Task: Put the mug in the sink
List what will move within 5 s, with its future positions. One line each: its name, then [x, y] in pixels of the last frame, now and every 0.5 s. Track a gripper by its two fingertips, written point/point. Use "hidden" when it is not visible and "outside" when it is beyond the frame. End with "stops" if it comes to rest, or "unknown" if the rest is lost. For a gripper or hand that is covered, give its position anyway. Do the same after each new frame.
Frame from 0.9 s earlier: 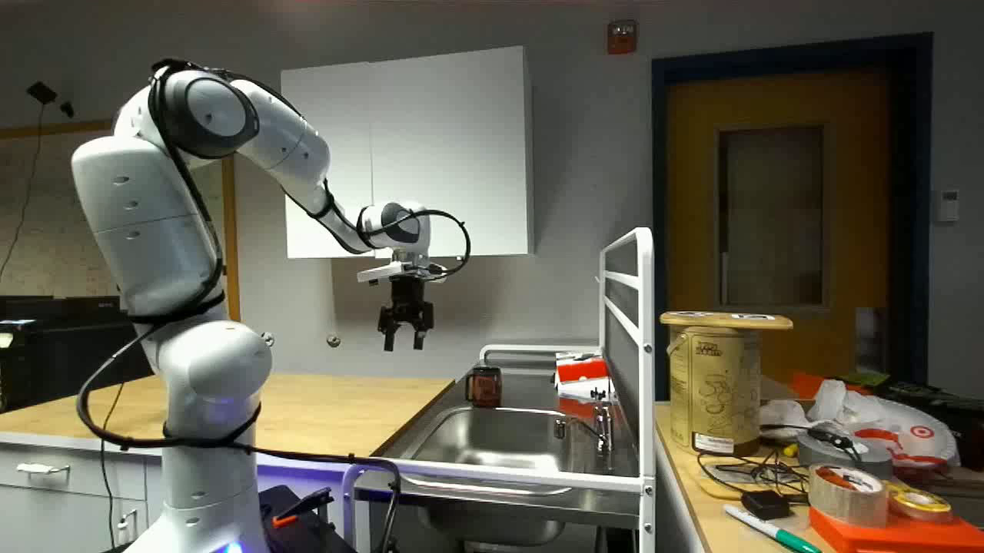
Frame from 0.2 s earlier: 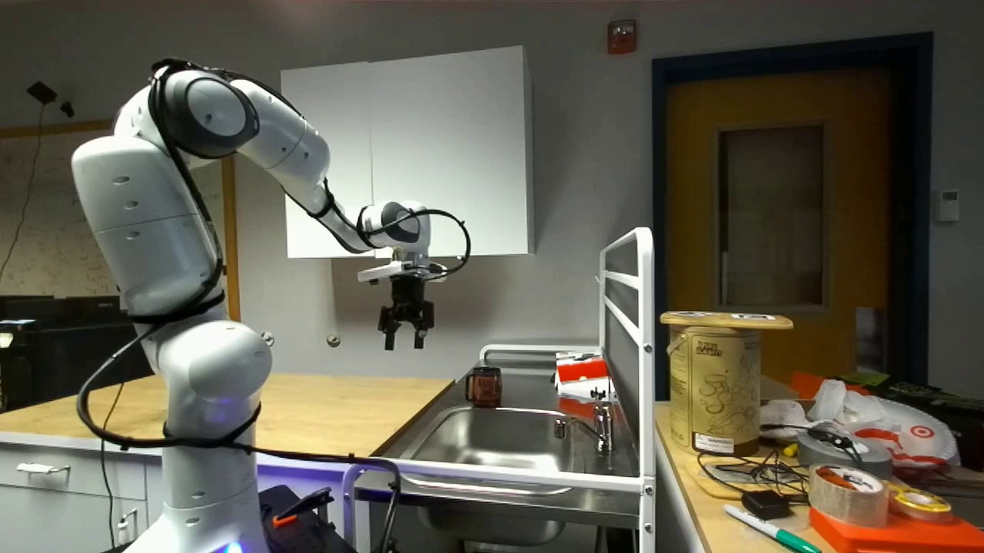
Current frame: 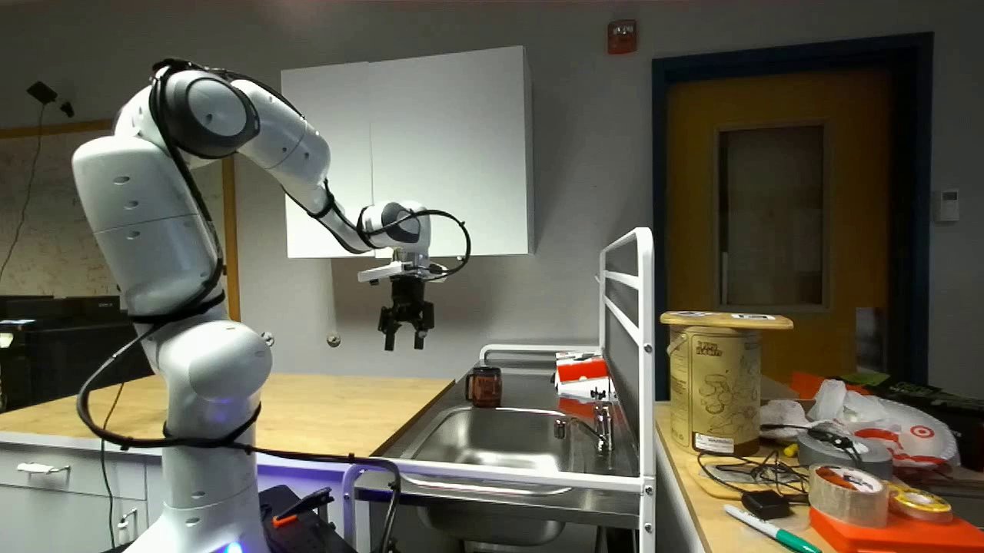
red-brown mug with black handle: [484, 387] [484, 387] [484, 387] [484, 387] [484, 387] [484, 387] [484, 387] [486, 387] [497, 384] [513, 379] [525, 381]
gripper: [419, 347]/[391, 350] [441, 350]/[417, 352] [476, 357]/[456, 360] [489, 353]/[471, 355] [501, 357]/[485, 357] [503, 373]/[488, 373] [499, 377]/[492, 377] [496, 376]/[494, 376] [499, 376]/[497, 376] [520, 368]/[519, 368] [531, 372]/[530, 371]

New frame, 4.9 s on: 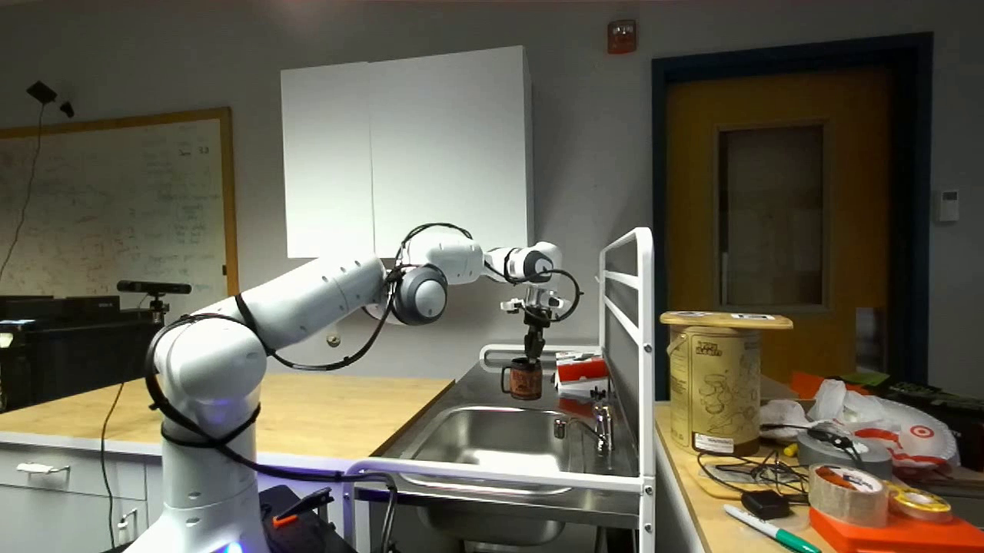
red-brown mug with black handle: [524, 379] [529, 392] [530, 392] [525, 391] [510, 389] [481, 388] [441, 388] [414, 385] [420, 380] [463, 382] [482, 413]
gripper: [530, 370]/[530, 370] [536, 385]/[535, 384] [537, 388]/[537, 387] [538, 387]/[538, 386] [516, 383]/[516, 382] [489, 382]/[488, 381] [437, 386]/[437, 384] [402, 383]/[403, 382] [409, 367]/[411, 366] [459, 372]/[460, 371] [483, 412]/[483, 411]

